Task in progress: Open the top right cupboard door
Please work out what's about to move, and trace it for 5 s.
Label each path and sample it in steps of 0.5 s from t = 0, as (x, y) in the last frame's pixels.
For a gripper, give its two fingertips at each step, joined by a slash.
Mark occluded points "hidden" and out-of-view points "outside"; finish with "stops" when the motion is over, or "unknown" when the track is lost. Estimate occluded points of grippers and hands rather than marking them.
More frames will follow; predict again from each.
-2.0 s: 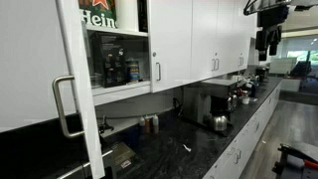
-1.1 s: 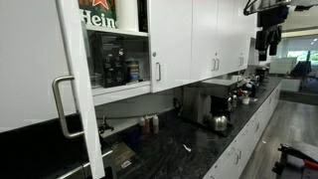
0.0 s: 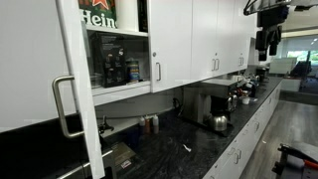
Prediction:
gripper: (272, 55)/(263, 61) (272, 55)/(263, 61) (272, 55)/(263, 61) (272, 55)/(263, 61) (272, 55)/(263, 61) (272, 55)/(263, 61) (272, 55)/(263, 61) (272, 55)/(263, 61) (255, 53)/(245, 59) (218, 53)/(206, 60) (194, 52)/(179, 60)

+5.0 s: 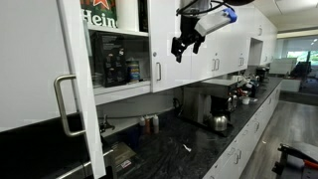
gripper: (194, 52)/(179, 60) (177, 52)/(162, 61) (162, 54)/(147, 64) (154, 57)/(141, 66) (154, 57)/(142, 67) (154, 57)/(142, 67) (155, 60)/(144, 70) (152, 53)/(142, 64) (154, 49)/(143, 60) (156, 49)/(147, 60) (159, 47)/(149, 57)

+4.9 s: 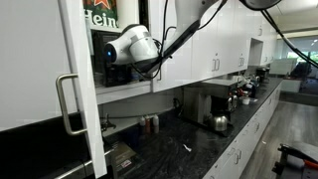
white cupboard door with metal handle: (171, 42) (171, 42) (172, 42) (173, 43) (175, 43) (178, 43) (183, 44) (194, 44) (202, 45) (204, 45) (205, 45)
gripper: (159, 47)/(149, 57) (162, 46)/(152, 55) (164, 45)/(154, 54) (166, 45)/(156, 54) (170, 43)/(161, 52) (177, 40)/(167, 49) (185, 39)/(175, 48) (203, 36)/(193, 46) (224, 30)/(212, 41) (214, 37)/(202, 47) (192, 47)/(178, 56)

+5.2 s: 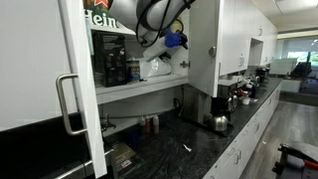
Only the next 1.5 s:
gripper: (186, 48)/(171, 57) (174, 48)/(157, 55) (172, 51)/(154, 57) (183, 57)/(165, 61)

